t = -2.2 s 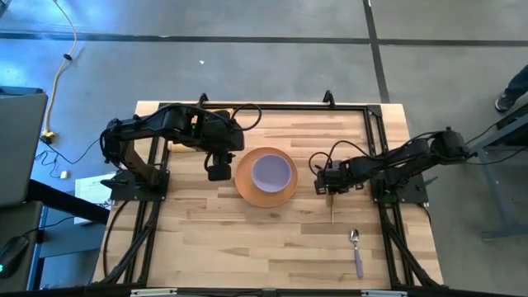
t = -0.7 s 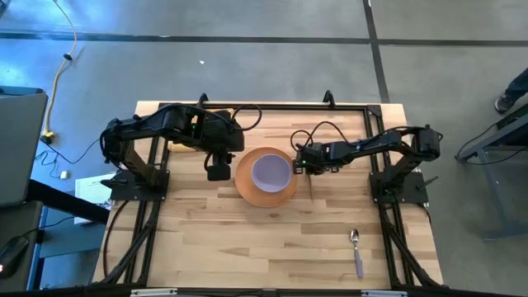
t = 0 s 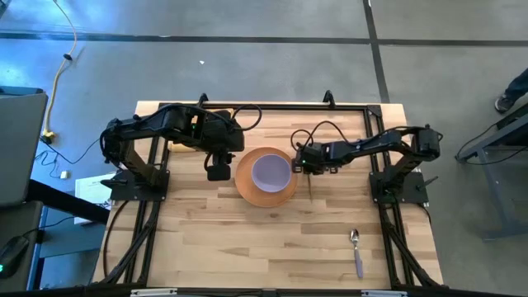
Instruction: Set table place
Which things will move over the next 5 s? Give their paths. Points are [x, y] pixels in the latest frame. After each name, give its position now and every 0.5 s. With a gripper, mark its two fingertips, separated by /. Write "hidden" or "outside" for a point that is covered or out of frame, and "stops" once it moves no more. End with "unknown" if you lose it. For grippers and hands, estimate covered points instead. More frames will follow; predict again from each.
spoon with purple handle: [356, 252] [356, 252] [356, 252] [356, 252] [356, 252] [356, 252] [352, 236] [347, 214] [343, 193] [315, 172] [292, 173]
robot's right gripper: [303, 170]/[307, 170] [311, 170]/[315, 170] [338, 218]/[342, 217] [355, 245]/[360, 245] [357, 253]/[362, 252] [352, 251]/[357, 250] [354, 250]/[354, 250] [348, 242]/[349, 242] [348, 196]/[348, 196] [309, 167]/[309, 167] [289, 175]/[290, 175]

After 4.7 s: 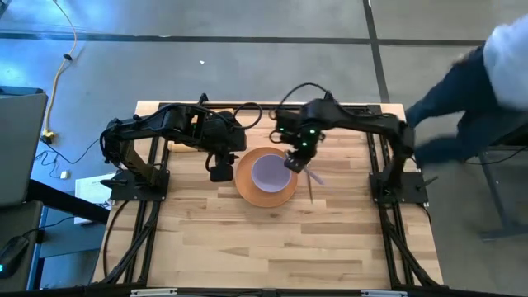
spoon with purple handle: [303, 167] [285, 177] [279, 190] [274, 183] stops
robot's left gripper: [237, 149]/[237, 157] [237, 148]/[237, 157] [237, 148]/[238, 157] [237, 148]/[238, 157] [228, 145]/[228, 153] [214, 134]/[215, 134] [199, 130]/[199, 131] [187, 138]/[187, 138] [196, 153]/[196, 153] [195, 156]/[195, 156] [203, 162]/[203, 162]
robot's right gripper: [301, 166]/[301, 166] [284, 178]/[284, 178] [283, 178]/[283, 178] [280, 174]/[280, 174] [290, 129]/[290, 129] [323, 116]/[323, 116] [333, 135]/[333, 135] [366, 148]/[366, 148] [359, 161]/[359, 161] [365, 164]/[365, 164] [362, 167]/[362, 167]

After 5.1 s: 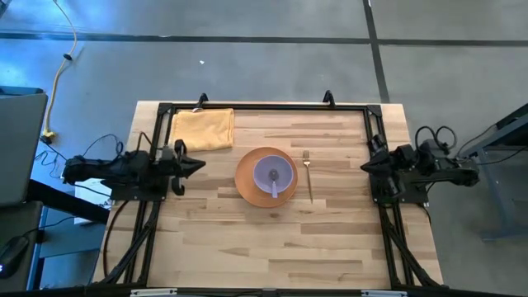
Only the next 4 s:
robot's right gripper: [361, 167]/[361, 167] [344, 177]/[344, 177] [331, 175]/[331, 175] stops

